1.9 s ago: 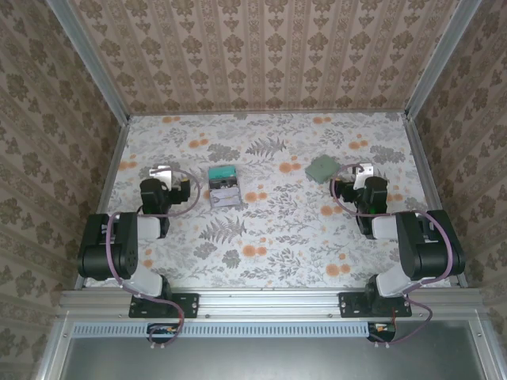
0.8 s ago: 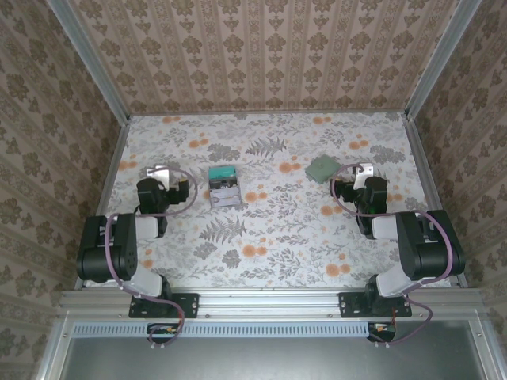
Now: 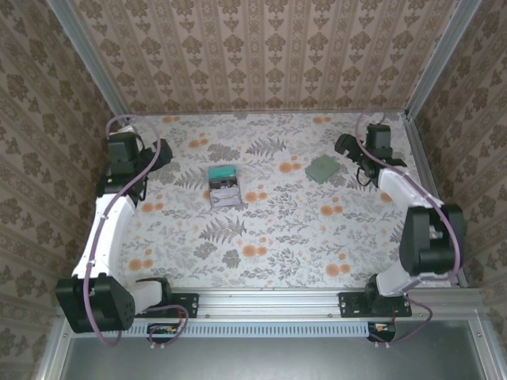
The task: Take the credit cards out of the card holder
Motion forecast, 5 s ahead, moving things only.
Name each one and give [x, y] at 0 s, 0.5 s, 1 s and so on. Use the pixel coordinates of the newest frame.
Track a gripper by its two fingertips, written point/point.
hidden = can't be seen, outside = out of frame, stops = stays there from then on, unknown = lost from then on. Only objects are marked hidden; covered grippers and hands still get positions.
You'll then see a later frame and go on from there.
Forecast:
green card holder: [322, 169] [322, 169] [321, 170] [307, 191] [296, 207] [294, 209] [292, 212] [292, 212] [292, 212] [279, 209] [280, 211]
robot's left gripper: [134, 160]/[161, 147] [149, 164]/[176, 152] [150, 166]/[177, 155] [157, 169]/[184, 158] [178, 168]/[206, 162] [247, 193]/[267, 196] [276, 207]/[287, 211] [285, 207]/[293, 210] [287, 208]/[287, 208] [274, 205]/[274, 205] [278, 206]/[278, 206]
robot's right gripper: [342, 143]/[365, 155] [315, 151]/[332, 157] [316, 157]/[331, 161] [297, 181]/[313, 182] [278, 200]/[297, 198] [296, 197]/[319, 199] [317, 204]/[341, 211] [319, 208]/[344, 217] [318, 209]/[342, 218] [308, 212]/[308, 212] [284, 207]/[285, 208]

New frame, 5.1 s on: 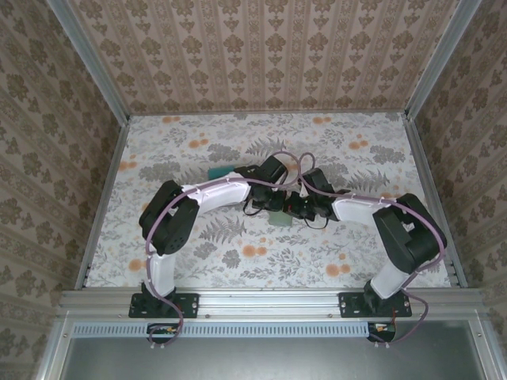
robot's left gripper: [277, 207]/[277, 207] [265, 195]/[265, 195] [269, 201]/[276, 201] [274, 206]/[284, 208] [274, 207]/[283, 210] [278, 208]/[278, 208] [277, 206]/[277, 206] [270, 205]/[270, 205] [266, 203]/[266, 203] [275, 210]/[275, 210] [274, 209]/[274, 209]
robot's right gripper: [284, 210]/[285, 210] [284, 209]/[284, 209] [293, 202]/[294, 202] [304, 206]/[306, 207] [306, 207]/[307, 208] [295, 208]/[295, 209] [286, 207]/[287, 207] [288, 206]/[289, 206] [294, 207]/[294, 207] [285, 199]/[286, 199] [281, 203]/[281, 203]

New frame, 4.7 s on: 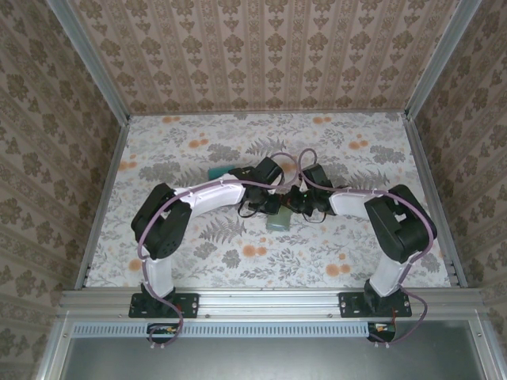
robot's left gripper: [275, 210]/[275, 210] [270, 207]/[270, 207] [260, 198]/[260, 198] [267, 208]/[275, 209] [268, 208]/[278, 211] [274, 210]/[274, 210] [273, 209]/[273, 209] [273, 209]/[273, 209] [269, 207]/[269, 207] [267, 206]/[267, 206] [275, 197]/[275, 197]
robot's right gripper: [283, 204]/[283, 204] [281, 204]/[281, 204] [280, 204]/[281, 204] [292, 200]/[295, 201] [300, 214]/[306, 216] [299, 213]/[306, 216] [286, 212]/[297, 218] [279, 206]/[287, 212] [283, 206]/[284, 207] [290, 206]/[294, 210] [292, 203]/[307, 211]

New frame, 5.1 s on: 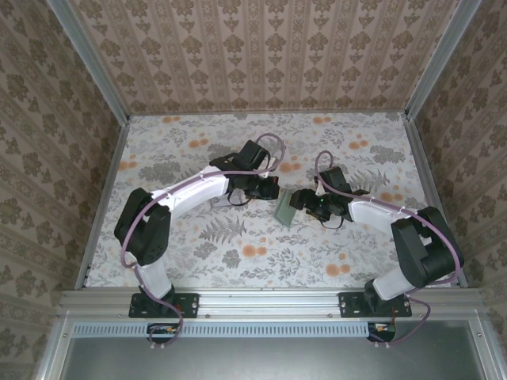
green card holder: [286, 208] [288, 208] [286, 212] [284, 216] [281, 219] [279, 220] stops
robot's left gripper: [277, 196]/[277, 196] [281, 195]/[281, 195] [271, 201]/[271, 201] [250, 218]/[250, 218] [241, 213]/[258, 212] [262, 207]/[274, 207] [256, 220]/[271, 219] [259, 222]/[273, 221] [271, 218]/[285, 217] [280, 215]/[293, 215] [259, 217]/[273, 216]
robot's right gripper: [292, 204]/[307, 212] [285, 199]/[298, 207] [296, 211]/[302, 214] [296, 218]/[297, 219] [295, 217]/[301, 219] [298, 220]/[299, 220] [294, 221]/[295, 221] [295, 221]/[295, 221] [295, 222]/[295, 222] [299, 214]/[305, 216] [299, 220]/[303, 221]

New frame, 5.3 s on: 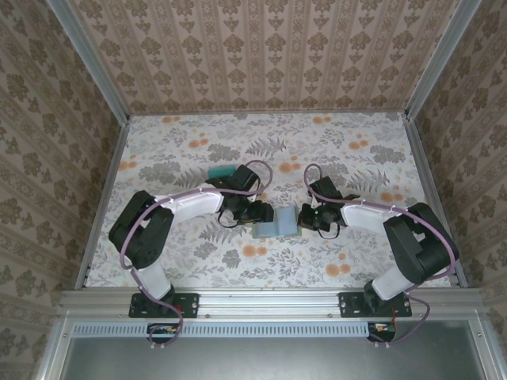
robot's left gripper: [256, 222]/[270, 220] [260, 222]/[274, 221] [269, 219]/[284, 219] [282, 212]/[296, 212] [258, 218]/[273, 217] [259, 223]/[273, 223] [260, 223]/[274, 223] [260, 225]/[275, 224] [266, 224]/[280, 223] [269, 219]/[285, 219] [281, 218]/[296, 218]

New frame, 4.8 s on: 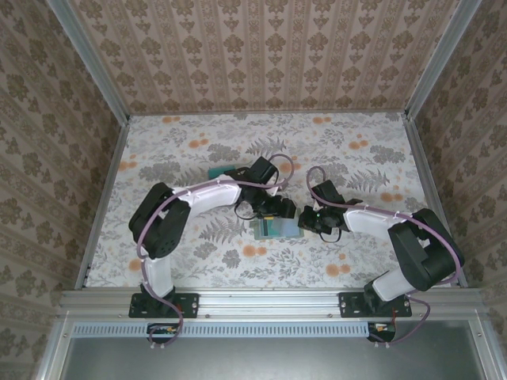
robot's left gripper: [277, 218]/[292, 218] [283, 217]/[297, 217] [263, 212]/[270, 211] [261, 219]/[265, 219] [259, 223]/[262, 223] stops
robot's right gripper: [300, 224]/[303, 225] [304, 218]/[310, 220] [297, 211]/[302, 213] [278, 221]/[282, 222] [275, 222]/[278, 223] [275, 222]/[279, 223] [277, 221]/[280, 222] [279, 222]/[279, 222] [283, 219]/[283, 219] [278, 223]/[281, 224] [278, 223]/[278, 224]

